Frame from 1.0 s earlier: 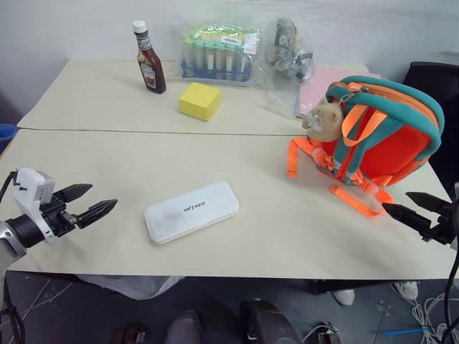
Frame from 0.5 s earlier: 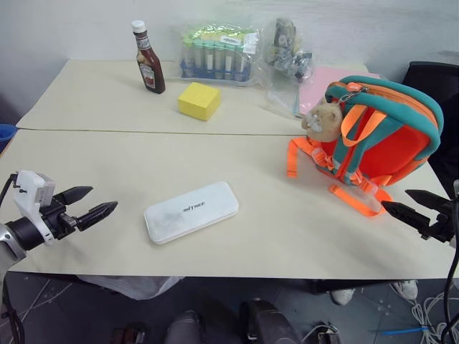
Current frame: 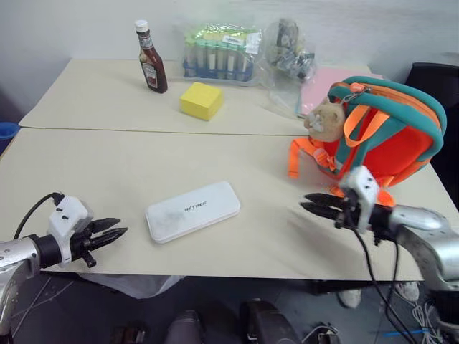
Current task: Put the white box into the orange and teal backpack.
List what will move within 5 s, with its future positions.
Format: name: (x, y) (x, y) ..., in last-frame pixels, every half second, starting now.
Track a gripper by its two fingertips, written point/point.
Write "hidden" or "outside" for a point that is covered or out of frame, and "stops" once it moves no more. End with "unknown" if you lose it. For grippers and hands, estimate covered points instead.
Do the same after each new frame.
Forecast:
white flat box: (191, 212) (194, 210) (215, 201) (217, 201) (221, 200) (229, 199) (225, 200) (222, 196) (219, 185) (225, 165) (218, 132)
left gripper: (128, 229)/(120, 220) (150, 224)/(148, 221) (171, 199)/(169, 197) (170, 186)/(164, 183) (185, 189)/(177, 193) (203, 190)/(191, 195) (194, 203)/(185, 205) (210, 198)/(201, 201) (207, 190)/(201, 193) (212, 172)/(205, 176) (205, 144)/(198, 149)
right gripper: (300, 204)/(304, 196) (247, 190)/(250, 188) (260, 201)/(261, 199) (266, 198)/(268, 197) (266, 196)/(268, 195) (269, 194)/(270, 193) (265, 195)/(267, 194) (263, 199)/(265, 197) (280, 200)/(287, 196) (339, 186)/(367, 172) (324, 149)/(354, 137)

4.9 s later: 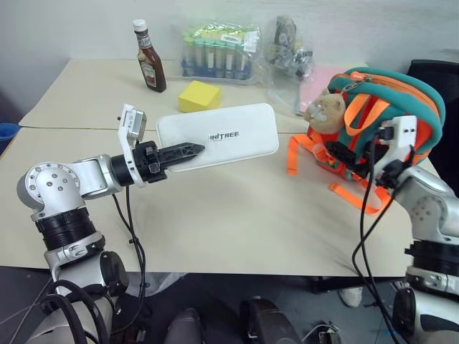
white flat box: (218, 137) (216, 115) (214, 93) (231, 112) (258, 144) hidden hidden hidden hidden hidden hidden
orange and teal backpack: (378, 128) (357, 142) (336, 157) (332, 166) (337, 167) (328, 166) (331, 166) (329, 164) (328, 165) (316, 165) (311, 165)
beige plush keychain: (326, 113) (310, 130) (294, 147) (302, 161) (306, 174) (289, 175) (284, 163) (287, 160) (282, 161) (242, 127) (213, 175)
left gripper: (205, 148)/(199, 153) (202, 130)/(195, 137) (199, 112)/(191, 121) (212, 133)/(203, 138) (243, 159)/(235, 157) (278, 169)/(275, 159) (260, 157)/(257, 122) (281, 167)/(279, 129) (280, 157)/(278, 140) (234, 117)/(229, 104) (210, 171)/(206, 160)
right gripper: (324, 144)/(355, 134) (322, 166)/(352, 151) (319, 189)/(348, 169) (330, 199)/(354, 178) (328, 203)/(351, 183) (314, 200)/(338, 182) (309, 199)/(333, 181) (306, 196)/(330, 180) (304, 195)/(329, 179) (308, 197)/(332, 181) (313, 197)/(336, 185)

